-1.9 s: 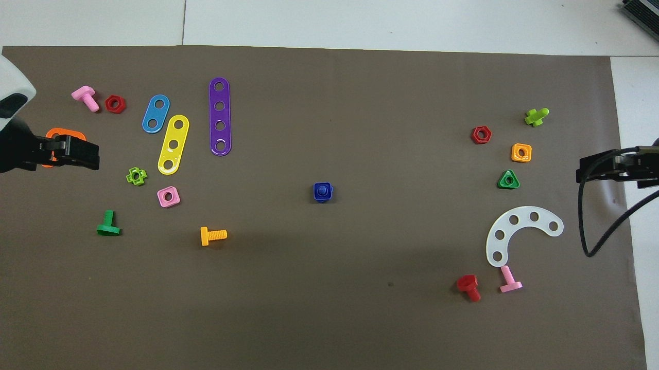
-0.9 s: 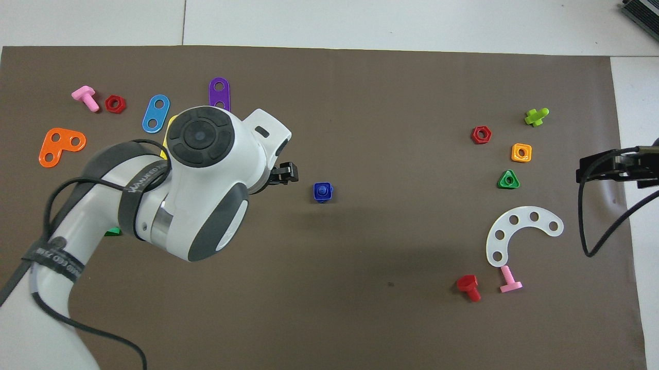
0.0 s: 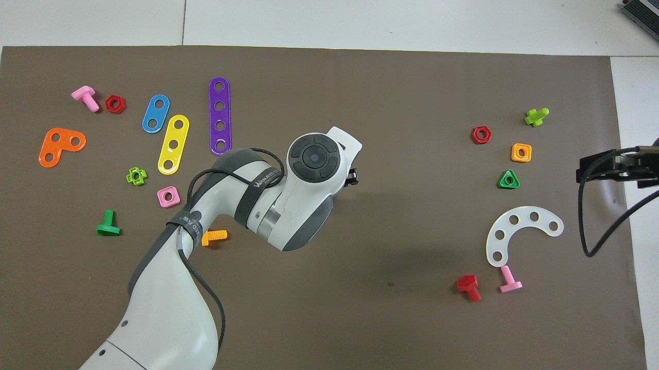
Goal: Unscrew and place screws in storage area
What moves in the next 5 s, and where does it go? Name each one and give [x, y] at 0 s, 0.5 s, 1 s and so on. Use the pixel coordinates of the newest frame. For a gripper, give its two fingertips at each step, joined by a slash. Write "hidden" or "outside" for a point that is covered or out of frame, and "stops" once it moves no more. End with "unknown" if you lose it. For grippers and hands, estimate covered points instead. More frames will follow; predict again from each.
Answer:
blue square nut: hidden hidden hidden hidden hidden hidden hidden hidden [251, 164] [220, 178] [216, 186]
robot's left gripper: [341, 182]/[309, 188] [339, 184]/[310, 189] [334, 187]/[308, 190] [333, 188]/[310, 191] [331, 187]/[313, 190] [331, 186]/[313, 189] [329, 181]/[311, 184] [310, 161]/[292, 165] [254, 158]/[235, 157] [222, 178]/[202, 175] [207, 167]/[168, 163]
robot's right gripper: [639, 181]/[582, 176] [639, 181]/[582, 176] [639, 181]/[582, 176] [639, 181]/[582, 176] [639, 181]/[582, 176] [639, 181]/[582, 176] [639, 181]/[582, 176] [639, 181]/[582, 176] [638, 176]/[581, 174] [515, 161]/[464, 158] [391, 167]/[348, 163]

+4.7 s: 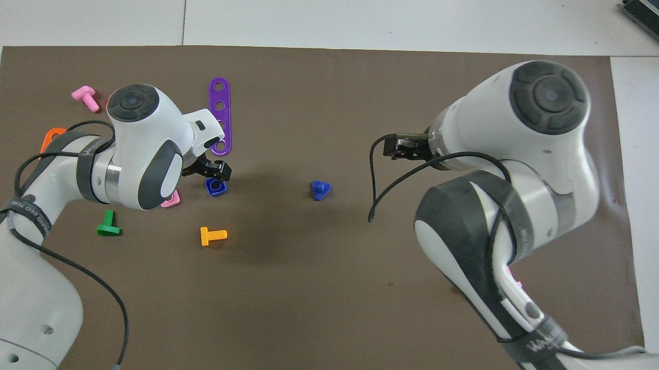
blue triangular-head screw: [321, 191] [321, 191] hidden hidden hidden hidden hidden [396, 148] [460, 163] [476, 180] [475, 186]
robot's left gripper: [220, 177]/[187, 171] [168, 155]/[124, 153] [76, 148]/[20, 152] [69, 161]/[12, 170] [96, 180]/[42, 188] [97, 180]/[43, 183] [100, 180]/[47, 182] [98, 181]/[45, 180] [97, 179]/[44, 178] [93, 178]/[39, 178] [91, 178]/[38, 178]
robot's right gripper: [444, 160]/[398, 154] [362, 173]/[321, 170] [339, 180]/[306, 181] [333, 189]/[310, 191] [328, 188]/[308, 190] [323, 189]/[313, 190] [327, 182]/[319, 182] [389, 146]/[381, 145] [478, 158]/[470, 158] [483, 182]/[475, 182] [487, 183]/[470, 183]

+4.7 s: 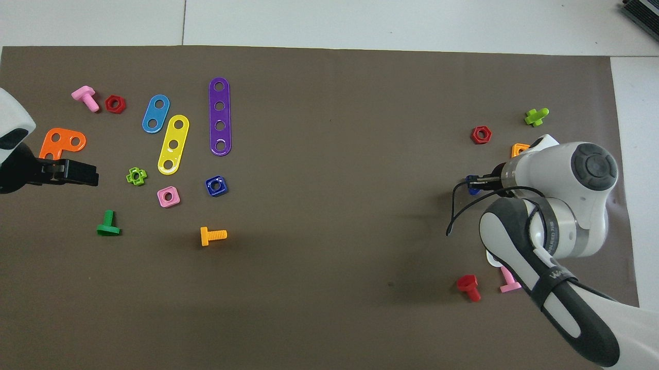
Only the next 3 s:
robot's right gripper: [482, 184]/[474, 184] [501, 166]/[469, 163] [585, 147]/[537, 140] [650, 175]/[591, 169] [650, 184]/[593, 177] [650, 183]/[592, 177] [645, 183]/[587, 177]

